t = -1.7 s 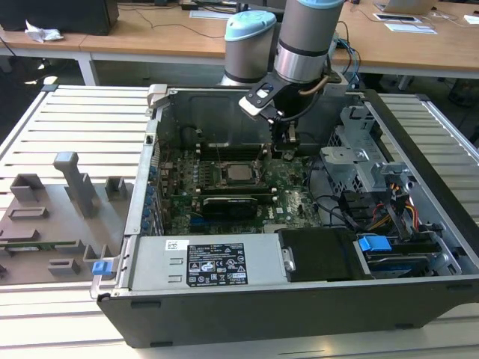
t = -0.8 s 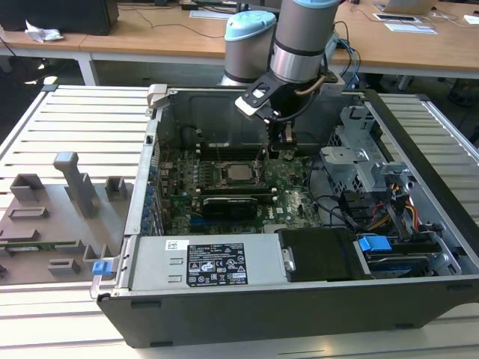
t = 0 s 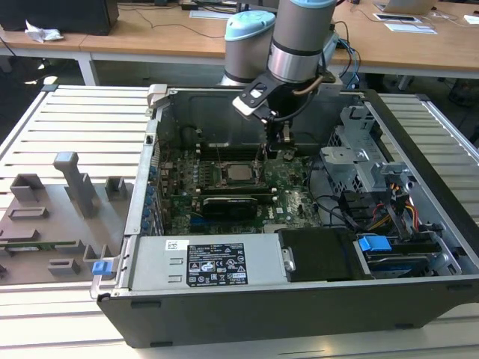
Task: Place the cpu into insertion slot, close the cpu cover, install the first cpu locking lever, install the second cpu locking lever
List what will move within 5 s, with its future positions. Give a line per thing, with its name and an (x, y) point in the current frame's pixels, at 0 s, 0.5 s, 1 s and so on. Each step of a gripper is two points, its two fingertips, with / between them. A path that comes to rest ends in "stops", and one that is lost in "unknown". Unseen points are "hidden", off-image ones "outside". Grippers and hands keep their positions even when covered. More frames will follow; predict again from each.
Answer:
metal cpu cover: (257, 163) (252, 166) (248, 168) (244, 171) stops
cpu locking lever: (263, 165) (256, 169) (250, 173) (244, 178) (240, 180) stops
gripper: (270, 158)/(270, 158) (269, 158)/(269, 158) (267, 158)/(267, 158) (264, 158)/(264, 158) (262, 158)/(262, 158) (258, 159)/(258, 158) (255, 159)/(255, 158) (250, 159)/(250, 159) (247, 159)/(247, 159) stops

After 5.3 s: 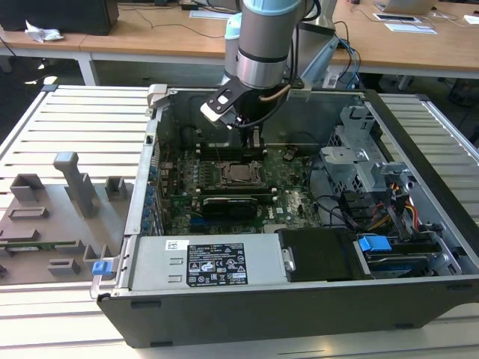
gripper: (245, 163)/(245, 163) (244, 165)/(244, 164) (244, 167)/(244, 166) (239, 169)/(239, 169) (232, 170)/(232, 170) (227, 171)/(227, 171) (224, 173)/(224, 173) (224, 174)/(224, 174) (226, 170)/(226, 170) (242, 171)/(242, 171) (257, 171)/(257, 171)

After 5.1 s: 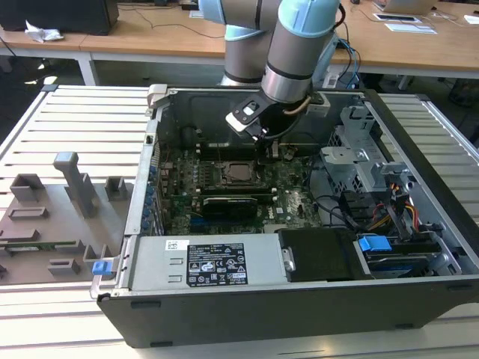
gripper: (258, 171)/(258, 171) (259, 168)/(259, 168) (259, 167)/(259, 166) (260, 164)/(260, 163) stops

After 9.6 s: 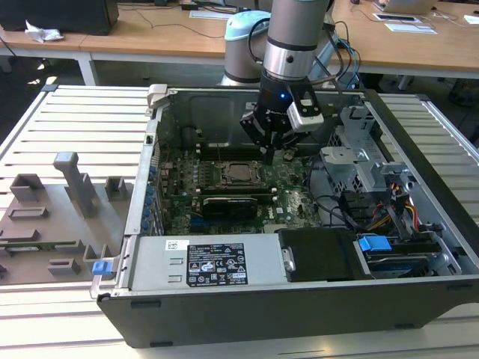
gripper: (268, 164)/(268, 164) (269, 164)/(269, 164) (268, 160)/(268, 160) (268, 157)/(267, 157) (267, 157)/(267, 157) (261, 157)/(261, 157) (255, 157)/(254, 157) (249, 157)/(249, 157) (244, 157)/(244, 157) (237, 157)/(236, 157) (233, 157)/(233, 157)

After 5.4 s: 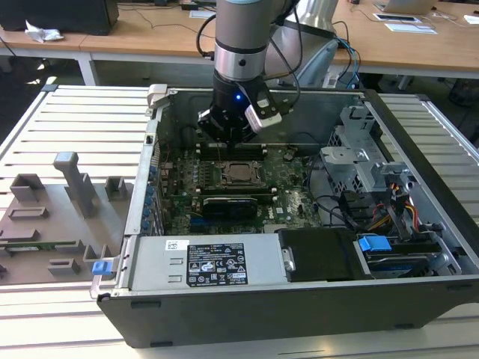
cpu locking lever: (219, 152) (219, 152) (219, 152) (219, 152) (219, 152) (219, 152) (219, 152) (221, 152) (226, 153) (231, 154) (236, 156)
gripper: (230, 157)/(230, 157) (227, 157)/(226, 157) (224, 157)/(224, 157) (223, 156)/(223, 156) (213, 156)/(213, 156) (212, 147)/(211, 147) (211, 145)/(211, 145) (213, 143)/(213, 143) (216, 143)/(215, 143) (218, 143)/(217, 143) (224, 143)/(224, 143)

